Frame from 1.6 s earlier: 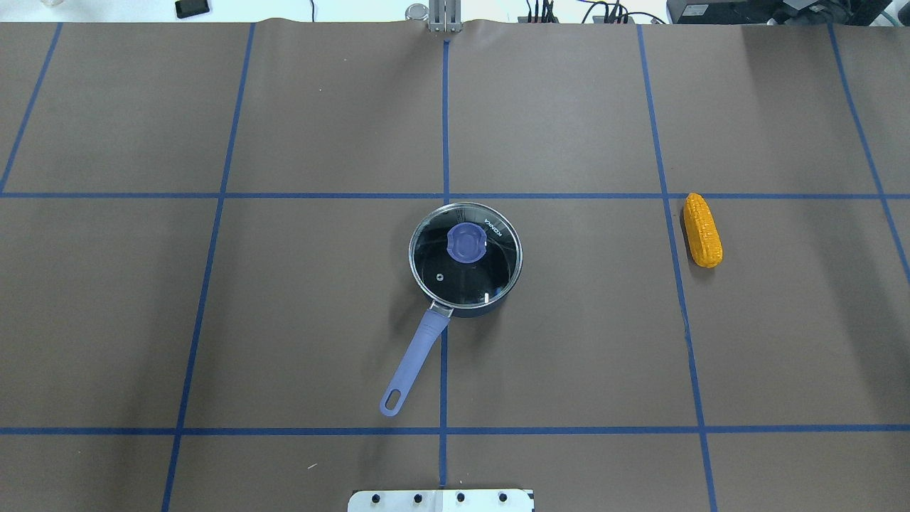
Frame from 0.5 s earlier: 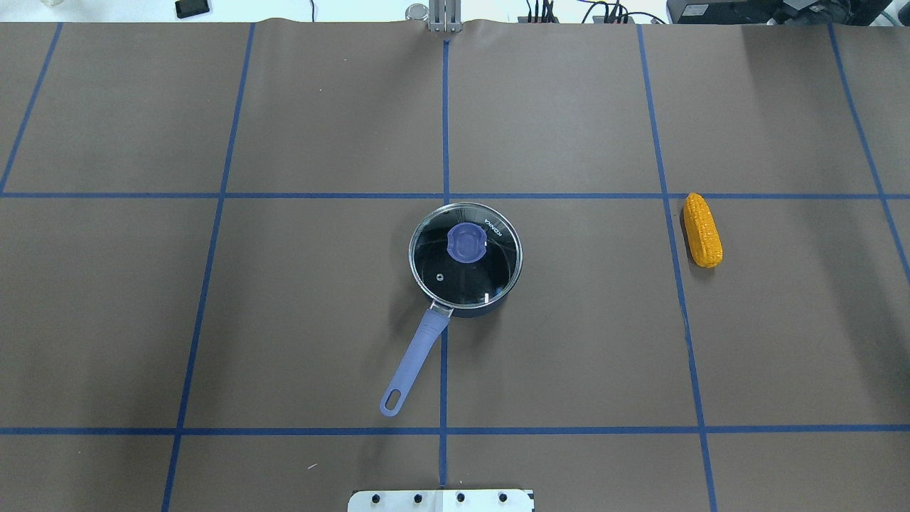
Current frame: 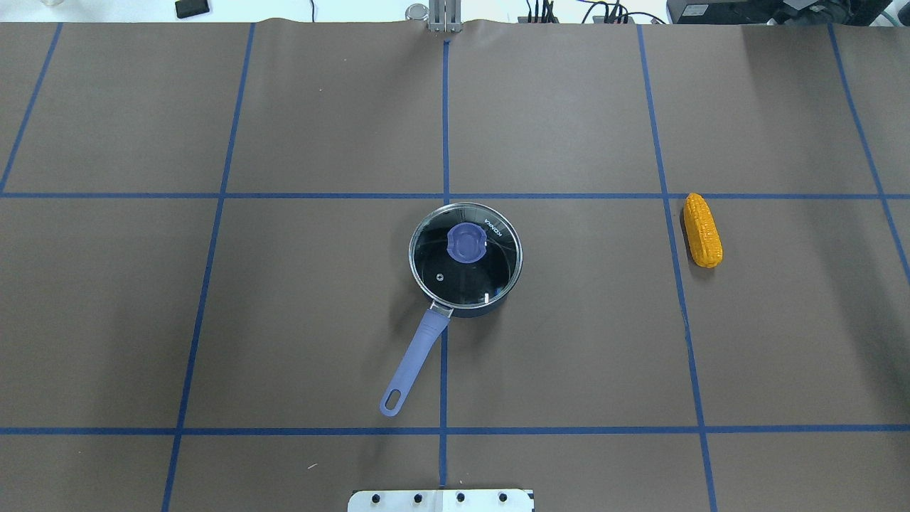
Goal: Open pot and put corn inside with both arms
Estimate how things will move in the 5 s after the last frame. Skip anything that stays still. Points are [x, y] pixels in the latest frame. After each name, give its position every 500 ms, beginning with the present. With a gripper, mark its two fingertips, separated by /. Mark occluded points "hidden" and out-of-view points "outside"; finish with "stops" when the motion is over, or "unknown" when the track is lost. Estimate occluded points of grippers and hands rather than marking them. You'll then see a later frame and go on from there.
glass lid with blue knob: [465, 255] [465, 255] [465, 255] [465, 255] [465, 255] [465, 255] [468, 255] [471, 255] [434, 253] [338, 247] [224, 233]
robot's left gripper: outside outside [131, 126]/[185, 130] [311, 175]/[372, 174] [416, 208]/[475, 199] [431, 233]/[488, 222] [440, 252]/[492, 241] [455, 260]/[491, 253] [438, 261]/[478, 255] [311, 247]/[353, 251] [195, 227]/[235, 237]
robot's right gripper: outside outside [881, 133]/outside [875, 137]/outside [873, 139]/outside [871, 142]/outside [869, 143]/outside [868, 144]/outside [867, 144]/outside [864, 147]/outside [862, 150]/outside

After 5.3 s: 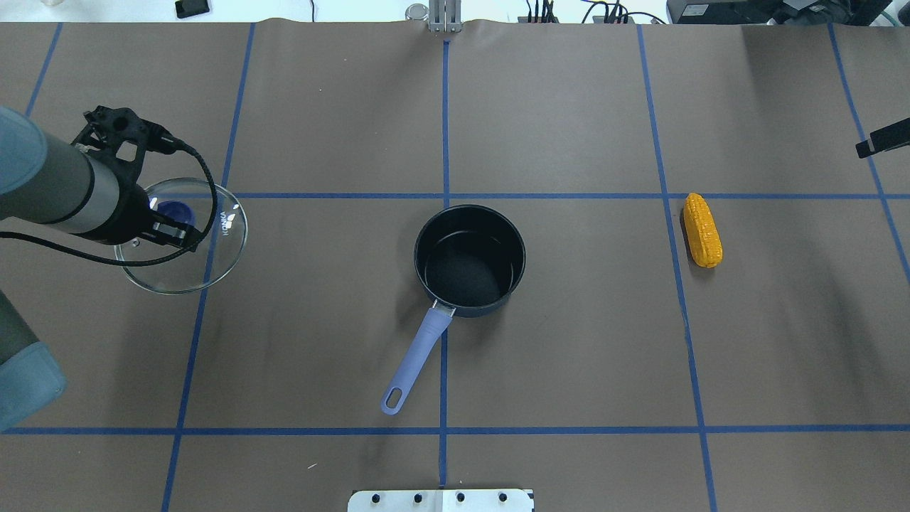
glass lid with blue knob: [181, 235] [154, 248] [157, 257] [162, 261] stops
yellow corn cob: [701, 230] [701, 230] [701, 230] [701, 230] [701, 230] [701, 230] [701, 230] [701, 230] [688, 224] [653, 183] [568, 164]
robot's left gripper: [157, 230]/[195, 243] [125, 243]/[159, 257] [132, 254]/[161, 267] [136, 255]/[164, 269] [99, 233]/[143, 251] outside outside outside outside outside outside
robot's right gripper: [861, 151]/outside [860, 151]/outside [859, 152]/outside [857, 153]/[909, 142] [846, 159]/[896, 147] [777, 186]/[826, 178] [710, 210]/[760, 207] [678, 233]/[725, 229] [680, 241]/[700, 239] [642, 196]/[662, 195] [557, 166]/[580, 168]

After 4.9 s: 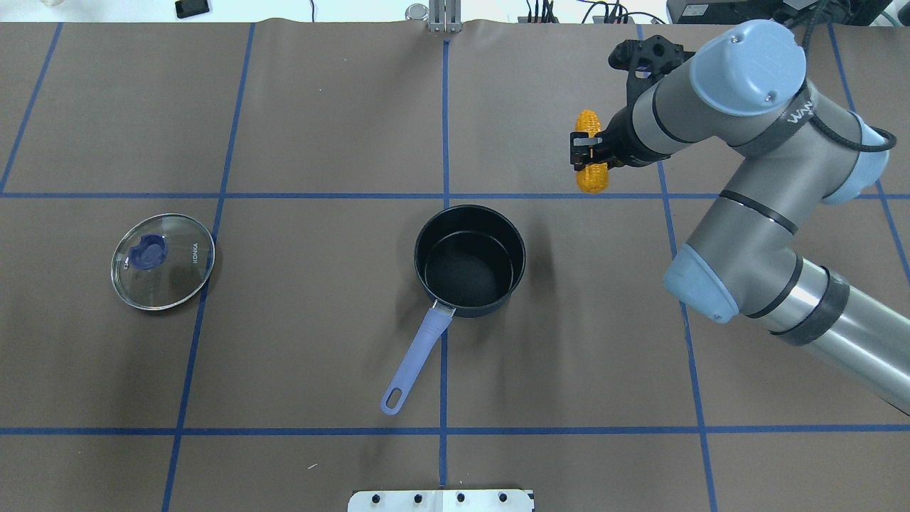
yellow corn cob: [590, 152] [502, 197] [481, 238] [470, 269] stops
robot's right gripper: [577, 165]/[600, 166] [490, 204]/[514, 207] [458, 259]/[481, 261] [443, 254]/[492, 260] [481, 194]/[538, 201] [625, 106]/[683, 101] [822, 98]/[876, 83] outside outside outside outside

